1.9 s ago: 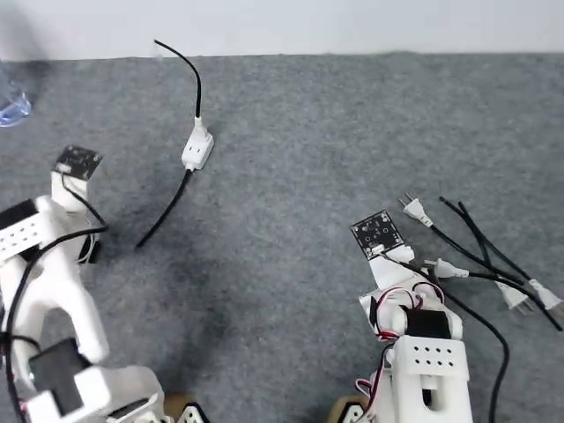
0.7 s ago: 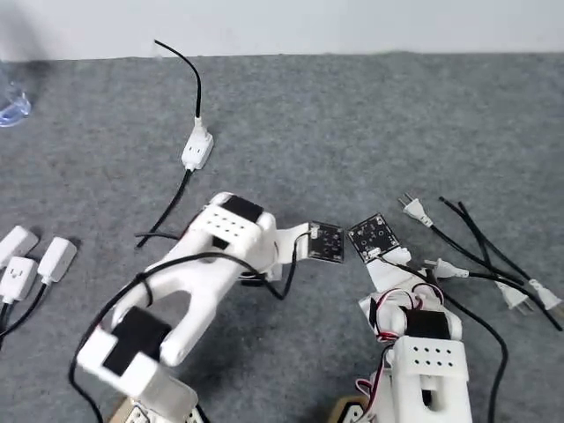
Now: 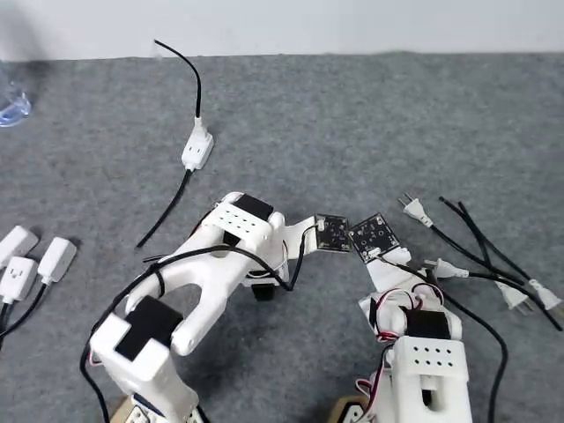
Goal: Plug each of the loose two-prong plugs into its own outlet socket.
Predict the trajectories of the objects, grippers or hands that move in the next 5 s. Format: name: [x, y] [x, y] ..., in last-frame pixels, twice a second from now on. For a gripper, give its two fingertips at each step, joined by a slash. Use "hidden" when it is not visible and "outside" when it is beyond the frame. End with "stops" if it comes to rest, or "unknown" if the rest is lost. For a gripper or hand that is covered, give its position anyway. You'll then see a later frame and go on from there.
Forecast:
white outlet socket with black cord: [254, 266] [254, 269] [254, 270] [254, 268] [254, 268] [254, 273] [254, 281] [254, 284] [249, 276] [250, 270] [252, 271]
left gripper: [268, 257]/[264, 291] [269, 259]/[264, 289] [270, 260]/[266, 290] [268, 257]/[267, 286] [268, 257]/[266, 287] [268, 264]/[264, 293] [268, 273]/[261, 301] [269, 276]/[259, 303] [262, 265]/[260, 293] [261, 257]/[261, 286] [259, 253]/[260, 292]
right gripper: [387, 282]/[399, 276] [387, 283]/[399, 277] [395, 280]/[408, 275] [404, 279]/[417, 274] stops

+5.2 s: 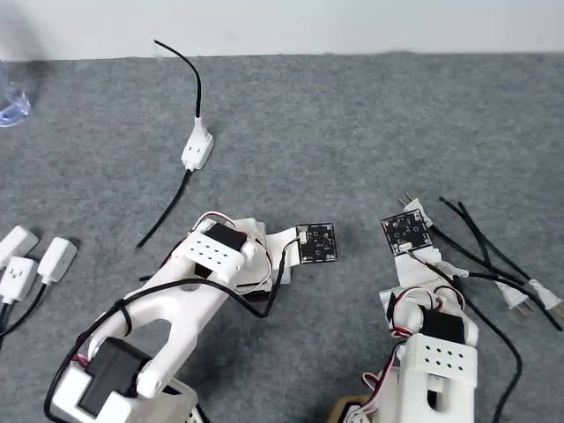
white two-prong plug with black cord: [478, 278] [478, 278] [478, 278] [478, 278] [478, 280] [458, 281] [409, 282] [377, 277] [374, 266] hidden hidden
left gripper: [258, 252]/[259, 295] [227, 258]/[238, 282] [196, 264]/[217, 268] [194, 272]/[216, 279] [196, 273]/[218, 282] [197, 274]/[219, 283] [202, 276]/[223, 286] stops
right gripper: [407, 278]/[420, 274] [425, 269]/[440, 258] [442, 260]/[460, 241] [448, 285]/[457, 256] [450, 284]/[456, 260] [431, 280]/[435, 264] [383, 283]/[386, 266] [352, 277]/[355, 261] [349, 262]/[354, 246] [346, 260]/[352, 244] [345, 257]/[351, 242]

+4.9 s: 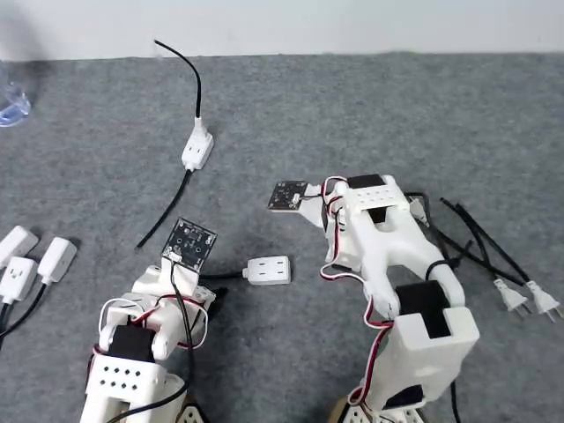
white two-prong plug with black cord: hidden [381, 263] [384, 263] [388, 277] [384, 284] [384, 287] [384, 287] [384, 287] [384, 287] [384, 289] [384, 293]
right gripper: [345, 258]/[350, 242] [345, 255]/[353, 240] [351, 263]/[359, 249] [356, 281]/[362, 265] [345, 292]/[350, 274] [348, 298]/[351, 276] [355, 302]/[354, 274] [353, 304]/[351, 275] [352, 301]/[350, 279] [351, 296]/[349, 281] [348, 295]/[346, 279]

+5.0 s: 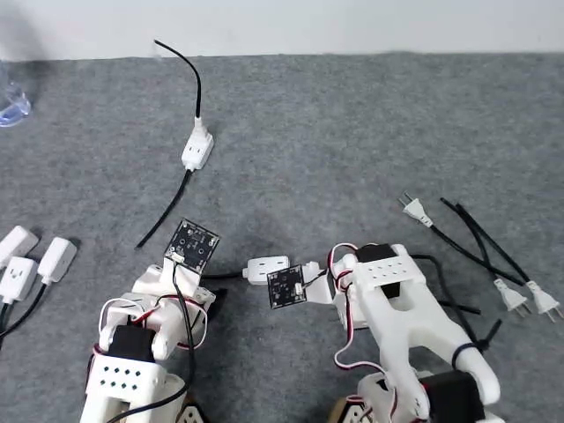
white two-prong plug with black cord: [384, 293] hidden [352, 294] [335, 296] hidden hidden hidden hidden hidden hidden hidden
left gripper: [205, 277]/[226, 289] [207, 263]/[237, 275] [233, 244]/[277, 262] [237, 242]/[280, 261] [241, 241]/[283, 264] [244, 248]/[284, 273] [232, 244]/[276, 267] [232, 243]/[275, 265] [230, 241]/[273, 262] stops
right gripper: [348, 295]/[346, 279] [339, 283]/[346, 269] [317, 278]/[325, 264] [299, 281]/[307, 267] [293, 278]/[301, 264] [293, 278]/[300, 263] [287, 279]/[295, 265] stops

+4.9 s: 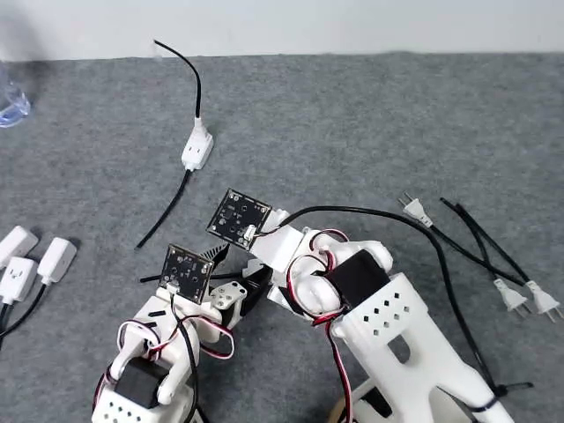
white two-prong plug with black cord: hidden hidden hidden [393, 307] hidden hidden [379, 303] [375, 307] hidden [328, 301] [328, 301]
left gripper: [229, 243]/[272, 264] [221, 241]/[266, 257] [218, 241]/[263, 257] [214, 241]/[260, 256] [214, 242]/[260, 257] [214, 242]/[260, 257] [214, 242]/[260, 257] [214, 242]/[260, 257] [235, 256]/[277, 275] [241, 261]/[281, 283] [243, 263]/[282, 287]
right gripper: [284, 278]/[292, 264] [287, 274]/[295, 260] [327, 283]/[336, 269] [368, 292]/[376, 278] [362, 296]/[370, 282] [356, 300]/[364, 286] [352, 294]/[360, 280] [348, 298]/[356, 284] [319, 288]/[326, 273] [298, 288]/[305, 273] [289, 286]/[296, 271]

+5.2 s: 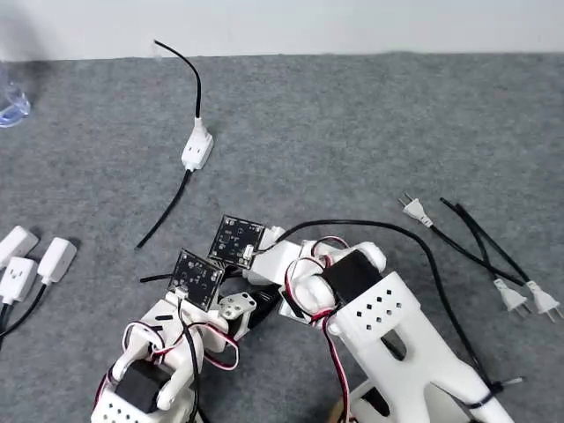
white two-prong plug with black cord: [328, 301] hidden hidden hidden hidden [308, 250] hidden hidden [389, 291] [387, 289] [385, 288]
left gripper: [242, 263]/[282, 287] [234, 263]/[275, 286] [222, 252]/[265, 270] [185, 244]/[235, 249] [121, 259]/[170, 253] [107, 264]/[155, 256] stops
right gripper: [289, 286]/[295, 271] [284, 286]/[290, 271] [291, 278]/[298, 263] [291, 256]/[298, 241] [277, 248]/[282, 233] [275, 248]/[279, 232] [313, 241]/[317, 225] [364, 266]/[369, 250] [371, 285]/[377, 269] [366, 287]/[372, 271] [363, 285]/[370, 269]

